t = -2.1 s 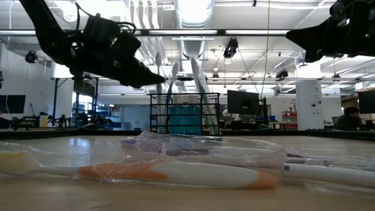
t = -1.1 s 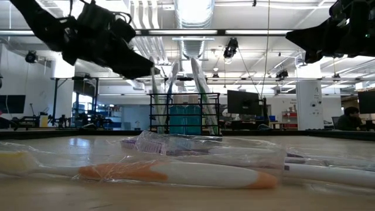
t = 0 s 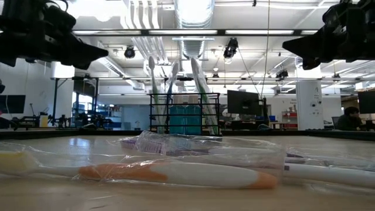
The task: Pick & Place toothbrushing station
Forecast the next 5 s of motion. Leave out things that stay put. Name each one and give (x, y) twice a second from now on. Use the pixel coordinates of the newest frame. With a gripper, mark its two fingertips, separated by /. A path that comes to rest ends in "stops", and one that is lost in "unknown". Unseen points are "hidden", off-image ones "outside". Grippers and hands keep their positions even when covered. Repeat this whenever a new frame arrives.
blue and white wrapped toothbrush: (253, 149) (253, 149) (253, 149) (253, 149) (253, 149) (253, 149) (258, 150) (281, 151) (298, 151) stops
robot's left gripper: (104, 50)/(104, 50) (98, 55)/(98, 55) (97, 59)/(97, 59) (97, 59)/(97, 59) (98, 59)/(97, 58) (97, 60)/(97, 59) (97, 62)/(96, 61) stops
robot's right gripper: (283, 45)/(283, 45) (282, 45)/(282, 46) (281, 42)/(281, 42) (270, 45)/(270, 45) (271, 50)/(271, 50) (292, 110)/(283, 116) (312, 154)/(294, 153) (330, 169)/(313, 163) (324, 110)/(313, 113) (274, 110)/(272, 116) (268, 162)/(264, 158)

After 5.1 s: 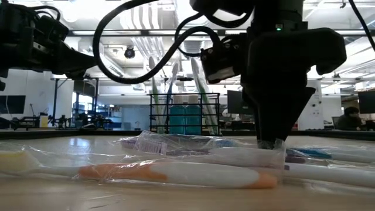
blue and white wrapped toothbrush: (298, 151) (287, 136) (271, 77) (283, 18) (304, 18) (306, 20) (281, 13) (242, 17) (213, 36) (208, 65) (204, 87)
robot's right gripper: (270, 164)/(265, 160) (267, 159)/(267, 159) (238, 63)/(237, 63) outside outside (309, 11)/(309, 12) (284, 3)/(284, 3) outside (211, 25)/(211, 25) (205, 50)/(206, 50) (202, 73)/(202, 74)

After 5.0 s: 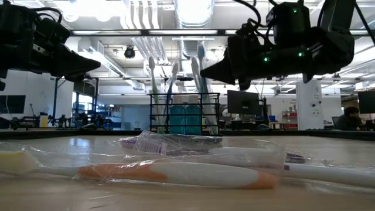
robot's right gripper: (202, 73)/(202, 74) (200, 84)/(201, 85) (199, 78)/(202, 82) (203, 61)/(207, 68) (235, 15)/(235, 22) (285, 32)/(284, 33) (296, 26)/(296, 26) (303, 33)/(303, 33) (306, 52)/(306, 52) (284, 35)/(284, 35) (243, 35)/(243, 35)

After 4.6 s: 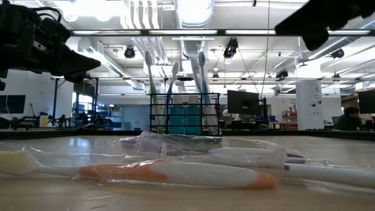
dark purple and white wrapped toothbrush: (212, 151) (212, 151) (212, 151) (211, 151) (214, 149) (212, 147) (206, 145) (206, 145) (206, 145) (203, 142) (184, 102)
robot's right gripper: (275, 31)/(275, 31) (229, 36)/(229, 36) (186, 110)/(198, 117) (195, 135)/(208, 137) (206, 152)/(211, 151) (210, 103)/(210, 103) (211, 61)/(211, 61) (217, 116)/(210, 115) (222, 154)/(212, 149) (219, 153)/(217, 152) (195, 107)/(195, 107)

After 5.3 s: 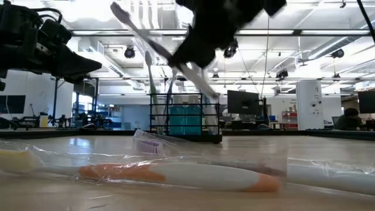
dark purple and white wrapped toothbrush: (165, 52) (169, 41) (161, 19) (156, 15) (154, 16) (151, 16) (148, 16) (133, 17) (100, 19) (90, 26) (90, 30)
robot's left gripper: (97, 68)/(97, 68) (100, 61)/(99, 59) (104, 20)/(93, 9) (128, 8)/outside (149, 13)/(142, 2) (153, 7)/(150, 2) (151, 5)/(150, 4) outside (103, 25)/(102, 24) (94, 26)/(94, 25) (94, 32)/(94, 31)
robot's right gripper: (170, 59)/(170, 60) (170, 41)/(170, 42) (158, 16)/(158, 17) (151, 23)/(151, 24) (150, 22)/(151, 22) (150, 20)/(151, 20) (150, 18)/(151, 20) (151, 11)/(155, 21) outside outside (285, 3)/(285, 3)

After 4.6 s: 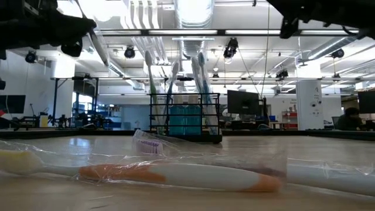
dark purple and white wrapped toothbrush: (90, 27) (90, 31) (94, 27) (102, 16) (117, 8) (137, 32) (151, 50) (162, 66) (162, 77) (162, 87) (156, 91)
robot's left gripper: (94, 28)/(94, 27) (95, 35)/(94, 34) (94, 35)/(93, 35) (106, 23)/(106, 22) (122, 6)/(121, 4) (140, 20)/(139, 19) (157, 41)/(156, 41) (166, 60)/(166, 60) (168, 81)/(168, 81) (168, 83)/(168, 82) (163, 77)/(162, 75)
robot's right gripper: outside (289, 7)/(289, 7) (294, 22)/(294, 22) (288, 33)/(288, 33) (288, 33)/(288, 33) (288, 33)/(288, 33) (287, 35)/(287, 35) stops

